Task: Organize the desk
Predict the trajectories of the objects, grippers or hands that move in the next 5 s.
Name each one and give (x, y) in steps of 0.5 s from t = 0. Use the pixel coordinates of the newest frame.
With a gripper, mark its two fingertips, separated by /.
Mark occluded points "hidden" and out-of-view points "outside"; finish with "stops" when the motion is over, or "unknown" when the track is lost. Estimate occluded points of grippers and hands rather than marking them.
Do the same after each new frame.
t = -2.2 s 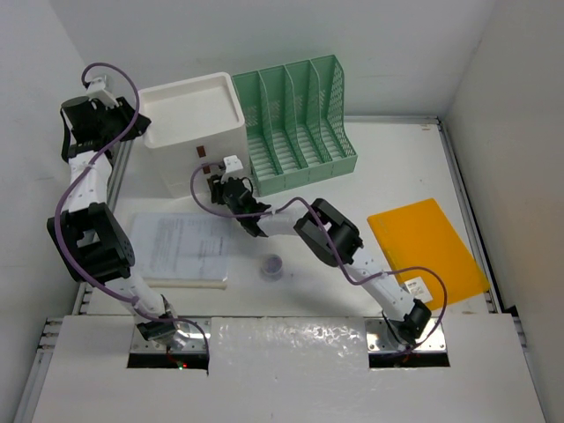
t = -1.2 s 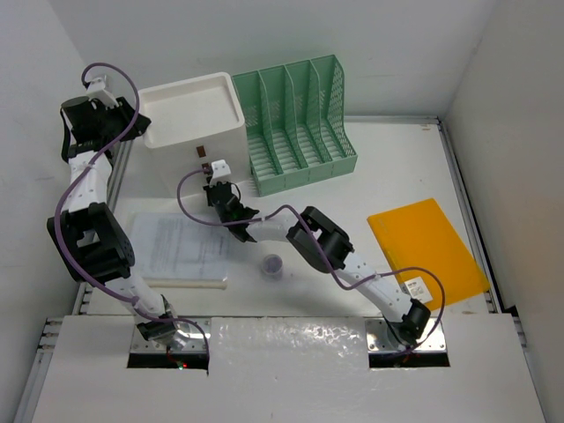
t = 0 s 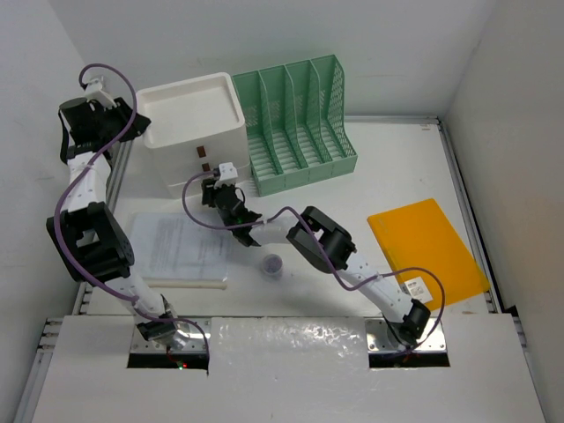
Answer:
white drawer with brown handle: (208, 174) (210, 175) (212, 175) (212, 175) (215, 181) (219, 192) (222, 200) stops
clear folder with printed paper: (177, 249) (177, 249) (177, 249) (177, 249) (177, 250) (177, 259) (178, 271) stops
robot's right gripper: (203, 184)/(217, 181) (211, 186)/(223, 184) (216, 188)/(228, 184) (214, 183)/(220, 181) (218, 183)/(219, 183) (229, 218)/(231, 216) (225, 226)/(245, 200) (270, 278)/(283, 250) (267, 274)/(274, 257) (222, 192)/(235, 178) (231, 196)/(244, 185)

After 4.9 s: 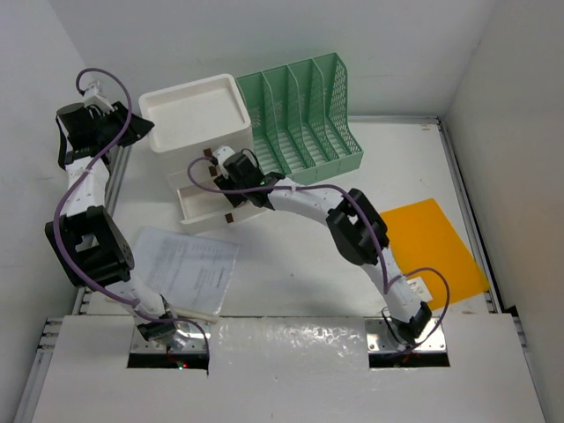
white drawer with brown handle: (222, 200) (222, 200) (221, 199) (216, 193) (212, 175) stops
clear folder with printed paper: (178, 271) (178, 271) (178, 271) (178, 271) (178, 271) (178, 271) (178, 272) (179, 272) (196, 268) (199, 269) (208, 269)
robot's left gripper: (148, 126)/(154, 124) (148, 126)/(154, 124) (148, 126)/(154, 124) (148, 126)/(153, 124) (148, 124)/(153, 123) (147, 127)/(157, 124) (138, 128)/(153, 125) (144, 145)/(157, 149) (205, 209)/(209, 236) (225, 225)/(220, 256) (227, 246)/(226, 248)
robot's right gripper: (232, 194)/(245, 183) (225, 200)/(246, 181) (249, 215)/(249, 215) (223, 211)/(223, 210) (225, 181)/(226, 181) (230, 194)/(241, 187) (213, 257)/(226, 236) (225, 249)/(226, 249) (239, 244)/(239, 244) stops

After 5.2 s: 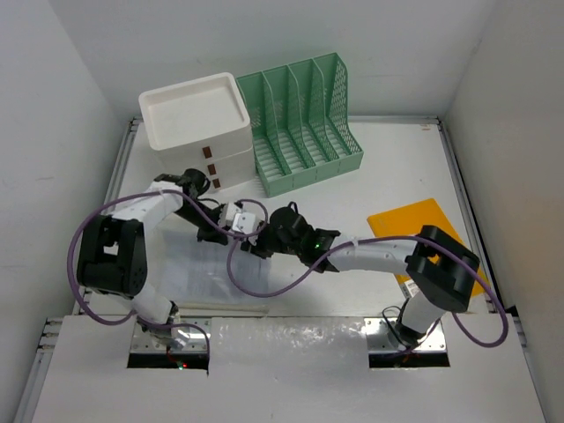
clear folder with printed paper: (212, 269) (245, 211) (265, 176) (274, 165) (288, 154) (305, 114) (298, 83) (286, 96) (283, 112) stops
robot's left gripper: (228, 242)/(228, 243) (244, 190)/(245, 191) (245, 159)/(245, 160) (248, 156)/(248, 157) (236, 126)/(251, 156) (168, 99)/(208, 115) (164, 106)/(204, 121) (169, 114)/(206, 129) (173, 117)/(210, 134) (189, 130)/(222, 149) (193, 139)/(224, 159)
robot's right gripper: (242, 244)/(244, 233) (302, 200)/(333, 181) (312, 209)/(333, 188) (290, 193)/(296, 180) (300, 183)/(300, 182) (325, 134)/(326, 133) (304, 107)/(304, 107) (296, 124)/(297, 124) (310, 148)/(341, 139) (393, 212)/(420, 225) (420, 208)/(446, 223)

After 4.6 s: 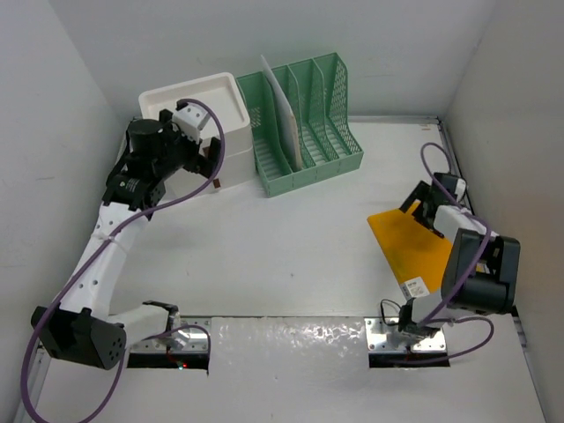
orange folder: (427, 254) (427, 254) (423, 253) (387, 258) (373, 260) (366, 261) (336, 262) (317, 263) (315, 253) (306, 231) (303, 228)
robot's left gripper: (191, 134)/(223, 153) (193, 140)/(224, 160) (196, 142)/(226, 162) (242, 167)/(256, 183) (299, 229)/(305, 250) (314, 249)/(316, 276) (312, 245)/(310, 275) (300, 252)/(296, 285) (295, 271)/(290, 303) (288, 230)/(293, 259) (291, 230)/(296, 259)
robot's right gripper: (406, 212)/(431, 229) (424, 206)/(448, 222) (426, 206)/(448, 222) (360, 205)/(381, 212) (405, 213)/(430, 230) (397, 260)/(421, 280) (371, 252)/(381, 261) (365, 243)/(387, 253) (356, 266)/(375, 275) (336, 264)/(345, 268) (336, 261)/(339, 262)

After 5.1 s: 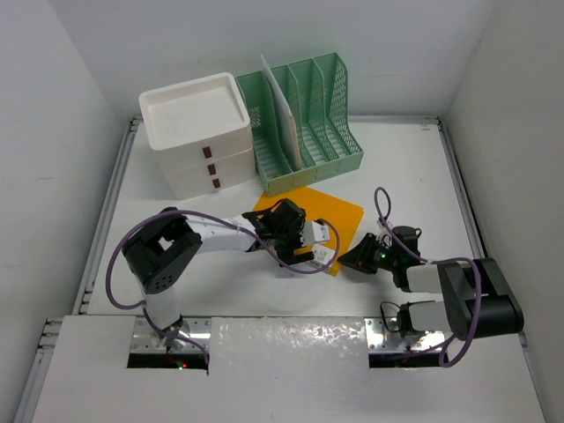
orange folder: (302, 227) (302, 227) (302, 227) (297, 222) (292, 219) (292, 218) (292, 217) (292, 216) (293, 211) (297, 210) (298, 206)
robot's left gripper: (291, 230)/(296, 259) (291, 230)/(296, 259) (291, 230)/(296, 259) (292, 230)/(296, 259) (292, 230)/(297, 259) (293, 230)/(298, 259) (294, 228)/(299, 256) (298, 227)/(302, 257) (303, 230)/(305, 250) (309, 232)/(310, 245) (315, 226)/(316, 230)
robot's right gripper: (337, 259)/(340, 261) (340, 258)/(344, 260) (339, 258)/(342, 261) (332, 256)/(335, 258) (324, 254)/(325, 256) (323, 254)/(324, 256) (322, 241)/(325, 245) (319, 250)/(322, 253) (319, 248)/(320, 248) (331, 242)/(331, 242) (345, 217)/(361, 221)

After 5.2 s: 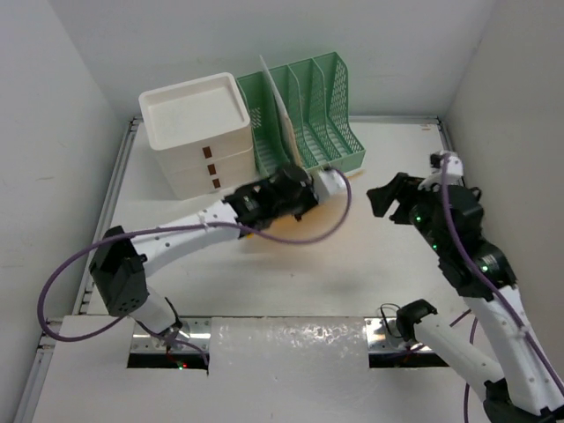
orange folder: (298, 203) (305, 177) (311, 159) (326, 156) (346, 141) (332, 76) (336, 52) (321, 59) (319, 73) (315, 86) (323, 93)
robot's left gripper: (312, 194)/(314, 198) (292, 130)/(296, 131) (298, 139)/(302, 139) (306, 141)/(309, 142) (307, 127)/(333, 152) (178, 86)/(223, 102) (131, 108)/(174, 115) (129, 104)/(171, 110) (132, 108)/(172, 114) stops
robot's right gripper: (369, 191)/(394, 193) (314, 207)/(337, 195) (278, 188)/(308, 177) (313, 179)/(316, 179) (373, 184)/(377, 185) (350, 119)/(355, 117) (339, 80)/(343, 79) (326, 88)/(329, 86) (321, 109)/(324, 108) (314, 124)/(317, 123) (319, 135)/(346, 128)

